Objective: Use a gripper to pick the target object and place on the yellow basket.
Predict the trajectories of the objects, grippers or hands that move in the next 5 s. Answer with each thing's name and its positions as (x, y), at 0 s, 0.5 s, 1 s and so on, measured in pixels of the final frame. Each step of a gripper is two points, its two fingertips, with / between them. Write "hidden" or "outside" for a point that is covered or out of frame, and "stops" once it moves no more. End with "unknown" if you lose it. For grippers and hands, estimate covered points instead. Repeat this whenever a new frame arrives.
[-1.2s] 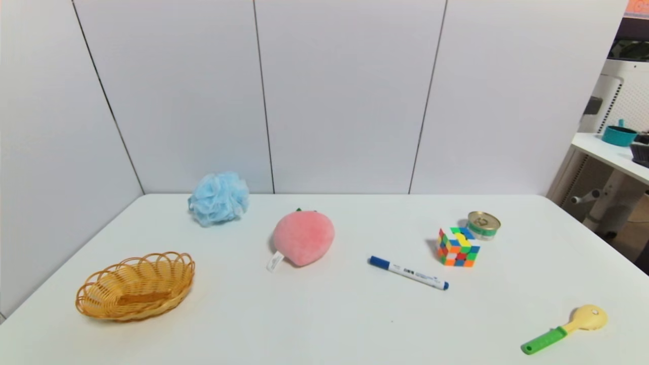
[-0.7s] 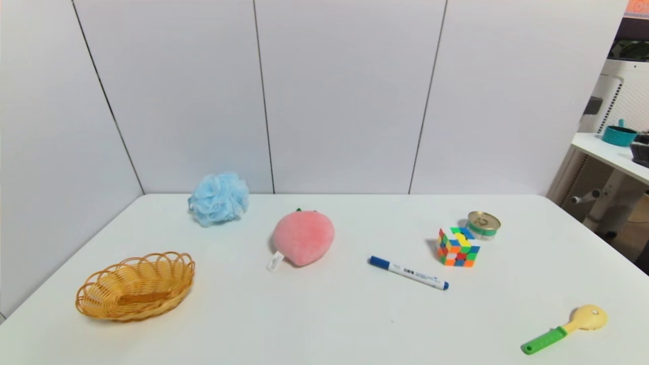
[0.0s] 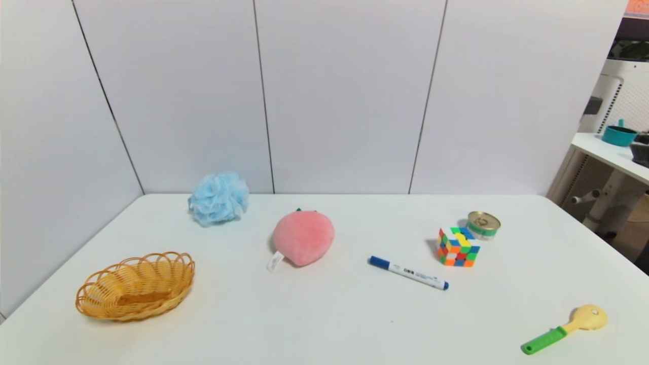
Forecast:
blue bath pouf: (219, 199) (219, 199) (219, 199) (219, 199) (219, 199) (219, 199) (220, 200) (221, 201) (221, 203) (220, 205) (204, 180)
robot's left gripper: outside outside outside outside/(68, 23) (148, 78)/(192, 93) (188, 137)/(221, 147) (202, 169)/(232, 176) (210, 185)/(238, 189) (213, 193)/(238, 197) (219, 193)/(230, 195) (206, 163)/(211, 164)

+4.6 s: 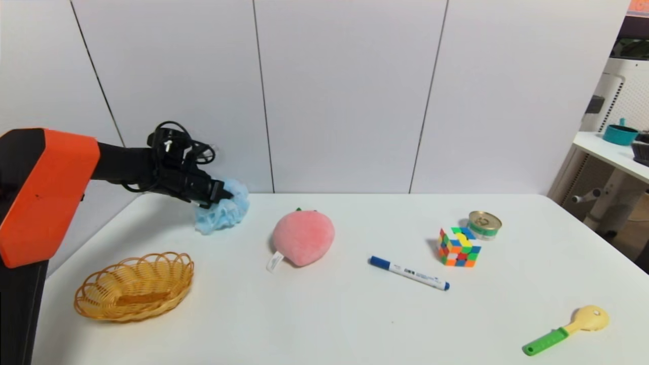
blue bath pouf: (220, 206) (198, 178) (147, 209) (125, 249) (142, 262) (153, 260) stops
robot's left gripper: (219, 192)/(227, 193) (197, 152)/(202, 153) (139, 154)/(147, 156) (123, 232)/(130, 234) (130, 235)/(141, 239) (124, 223)/(156, 232) (77, 187)/(125, 203) outside/(28, 179) outside outside outside

